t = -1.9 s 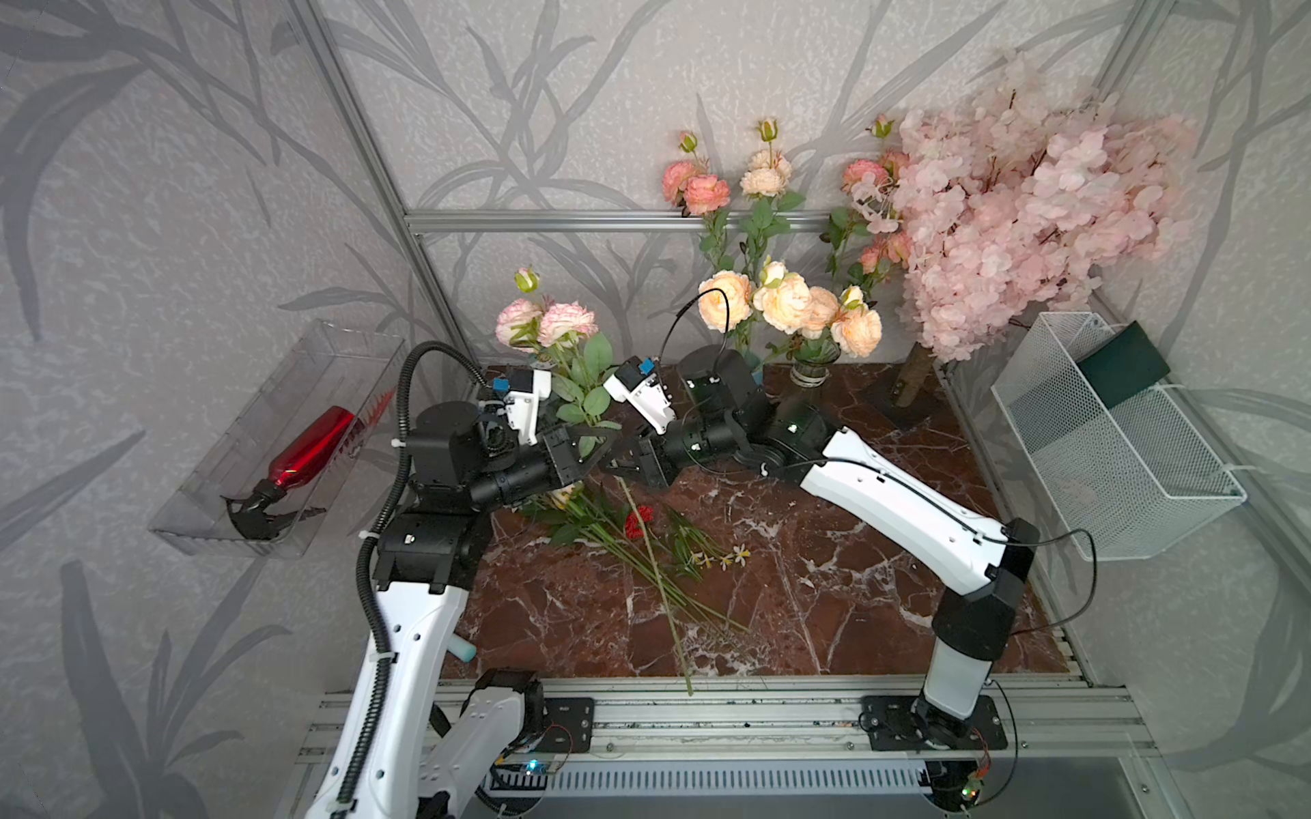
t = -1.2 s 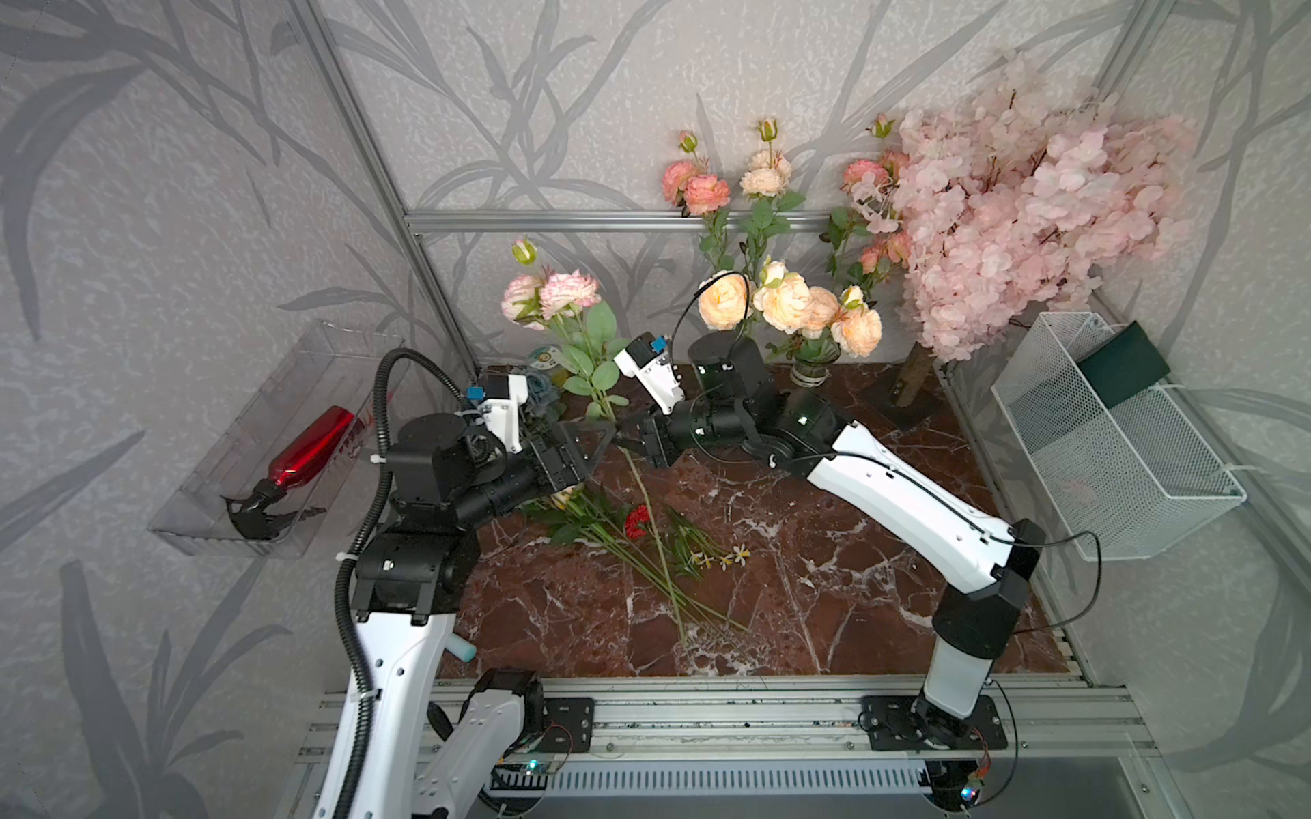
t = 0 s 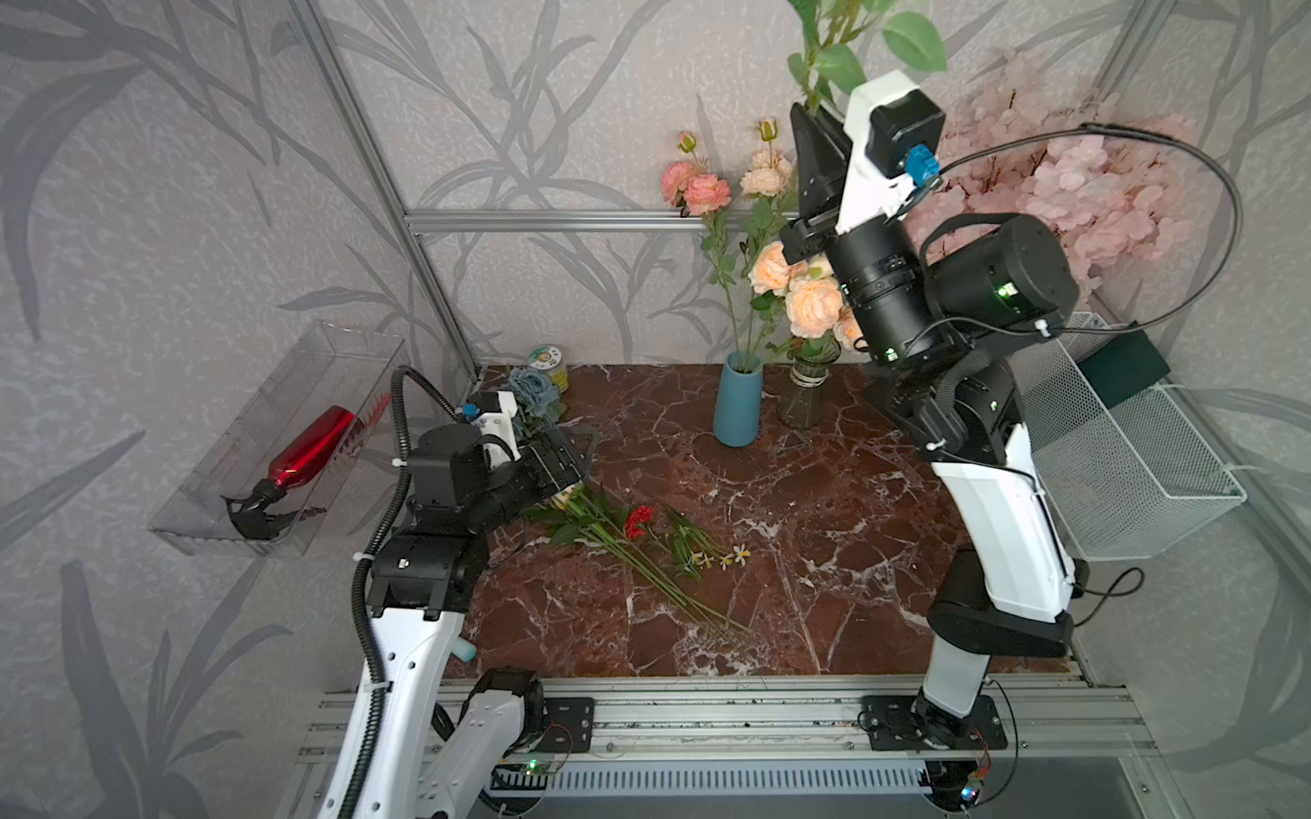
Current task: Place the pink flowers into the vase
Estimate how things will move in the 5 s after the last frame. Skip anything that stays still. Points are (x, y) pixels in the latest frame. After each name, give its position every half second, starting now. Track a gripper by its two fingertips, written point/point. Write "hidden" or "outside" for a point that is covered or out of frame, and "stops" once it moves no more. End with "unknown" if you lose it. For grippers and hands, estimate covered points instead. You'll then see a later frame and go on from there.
pink rose stem: (836, 113) (915, 105) (918, 122) (868, 174) (827, 218) (823, 234) (819, 250) stops
robot's left gripper: (557, 454)/(596, 433) (561, 451)/(599, 431) (565, 451)/(602, 430) (569, 447)/(606, 424) (569, 447)/(605, 424) (541, 469)/(580, 437) (528, 530)/(557, 494) (496, 542)/(521, 500) (471, 549)/(492, 502) (469, 552)/(492, 503) (478, 559)/(501, 510)
robot's right gripper: (793, 106)/(796, 104) (903, 53)/(906, 52) (905, 94)/(907, 93) (846, 169)/(848, 169) (820, 269)/(822, 269) (821, 267)/(840, 265) (809, 210)/(835, 201) (658, 355)/(667, 343) (582, 507)/(590, 500) (567, 527)/(574, 520) (611, 481)/(619, 476)

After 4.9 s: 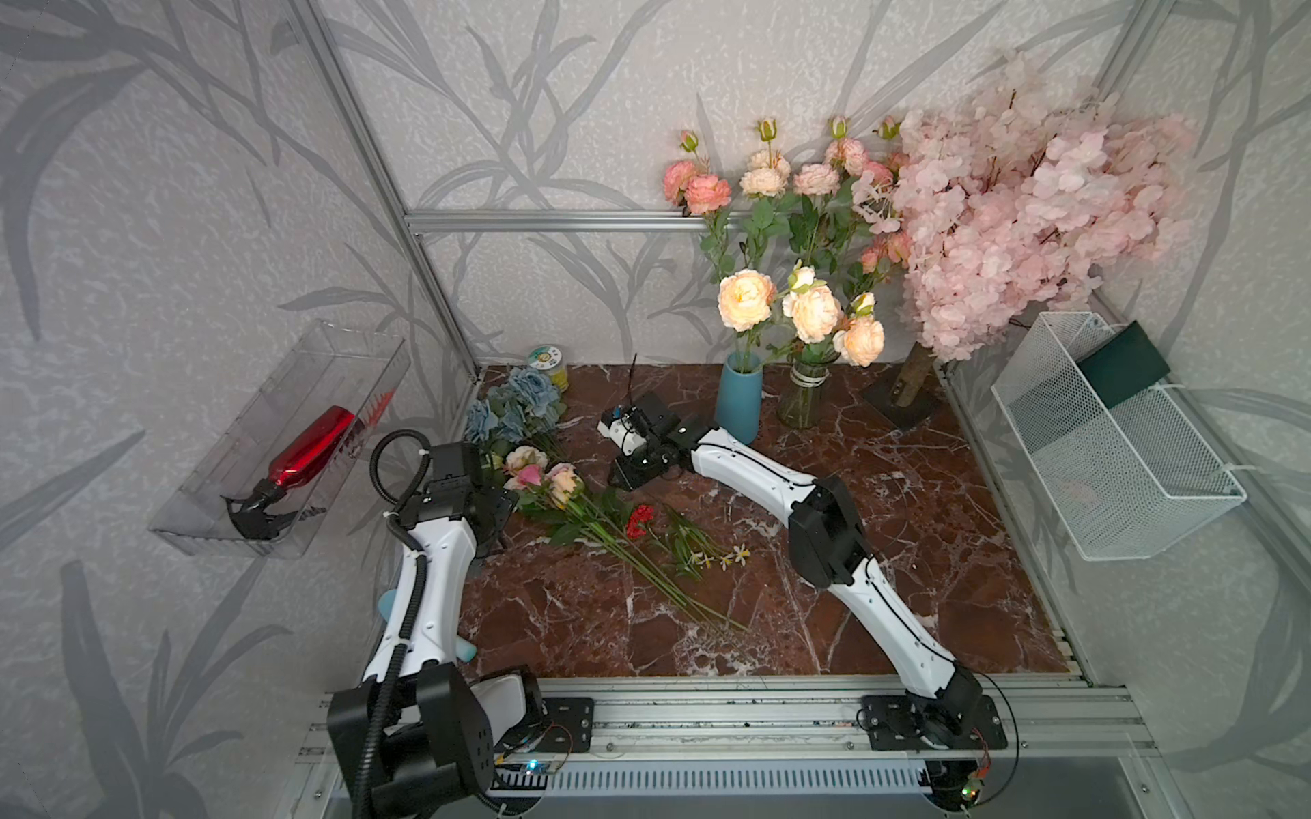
pale cream-pink rose stem: (598, 526) (598, 526) (598, 526) (598, 526) (601, 533) (600, 536) (598, 536) (598, 536) (598, 523) (587, 497) (579, 467)
bunch of pink, yellow and cream tulips: (610, 536) (610, 536) (610, 536) (613, 539) (628, 532) (649, 501) (658, 491) (658, 500) stops
robot's left gripper: (477, 556)/(500, 507) (474, 554)/(498, 504) (482, 544)/(506, 495) (486, 542)/(510, 493) (486, 540)/(510, 492) (533, 544)/(554, 504) (549, 537)/(567, 506) (559, 524)/(569, 509) (561, 498)/(562, 497) (553, 454)/(555, 453) (553, 449)/(555, 448)
robot's right gripper: (607, 485)/(615, 480) (554, 526)/(574, 505) (573, 520)/(593, 497) (576, 538)/(589, 521) (598, 532)/(599, 531) (636, 477)/(637, 476) (639, 480)/(648, 473) (651, 479)/(659, 472) (649, 489)/(656, 482) (624, 521)/(631, 511) (599, 502)/(607, 494)

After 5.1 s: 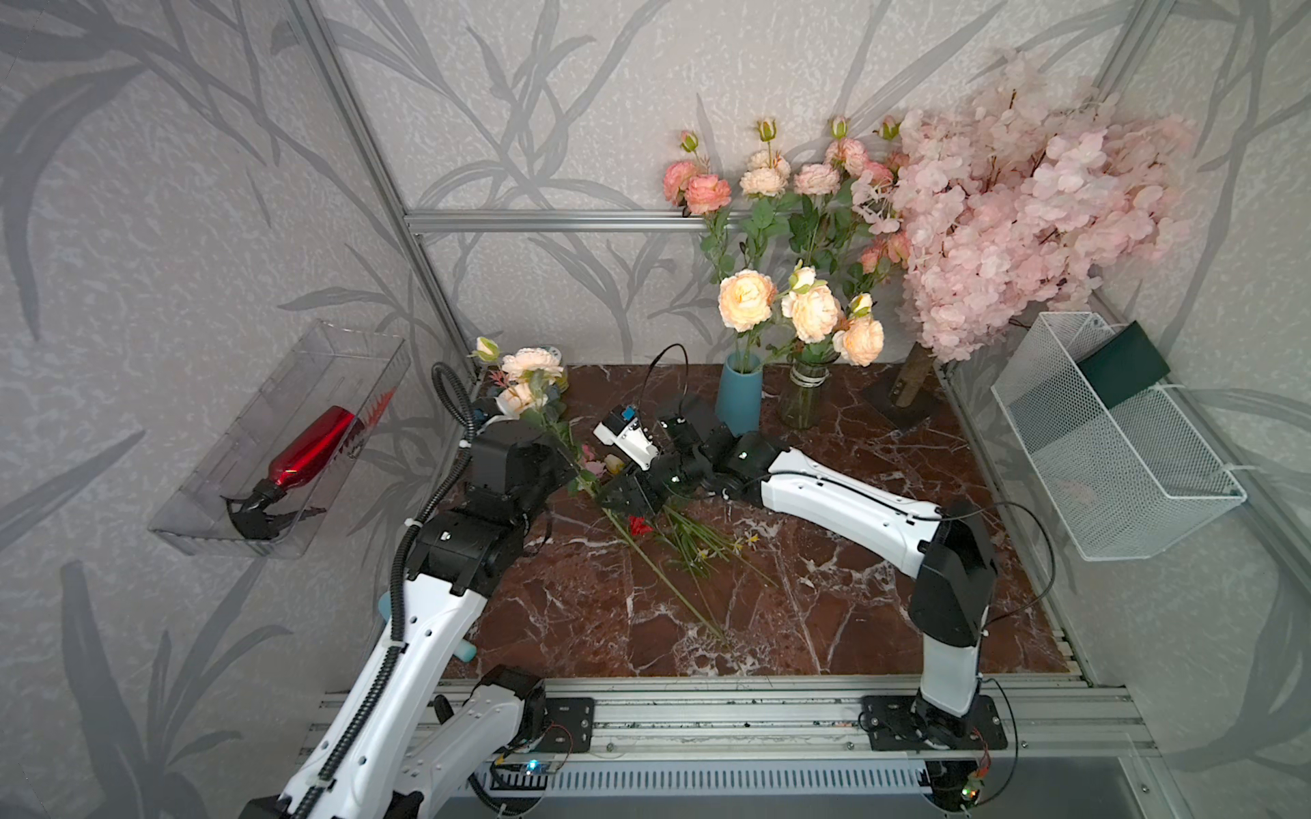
pale cream-pink rose stem: (578, 461) (579, 458) (577, 426) (628, 260) (751, 145) (864, 133) (890, 136) (871, 141) (834, 174) (838, 202) (842, 231)
robot's left gripper: (556, 444)/(558, 443) (569, 442)/(570, 441) (542, 456)/(577, 430) (459, 475)/(514, 433) (457, 490)/(509, 447) (470, 490)/(519, 448) (478, 486)/(525, 444) (479, 483)/(525, 441) (480, 480)/(525, 440) (478, 478)/(524, 438) (470, 459)/(519, 423)
robot's right gripper: (598, 502)/(605, 494) (594, 499)/(597, 495) (597, 490)/(597, 489) (609, 344)/(611, 343) (759, 180)/(762, 178) (836, 148)/(840, 146) (930, 82)/(934, 82) (848, 146)/(851, 145) (818, 216)/(820, 216) (798, 263)/(829, 261) (813, 320)/(875, 317)

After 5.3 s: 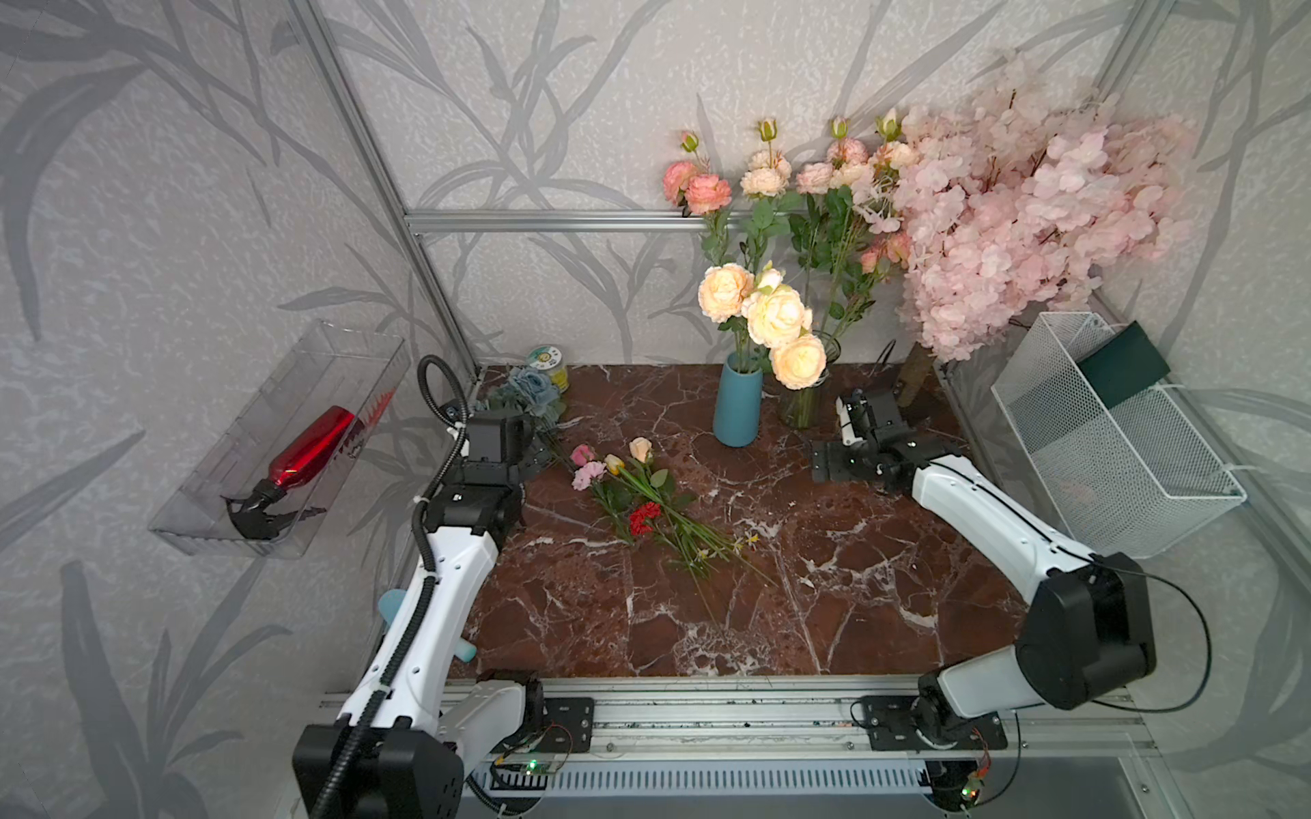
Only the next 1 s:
robot's left gripper: (472, 470)/(522, 438) (502, 487)/(553, 474) (520, 492)/(568, 486)
robot's right gripper: (813, 457)/(863, 454) (851, 479)/(900, 475) (846, 490)/(894, 486)

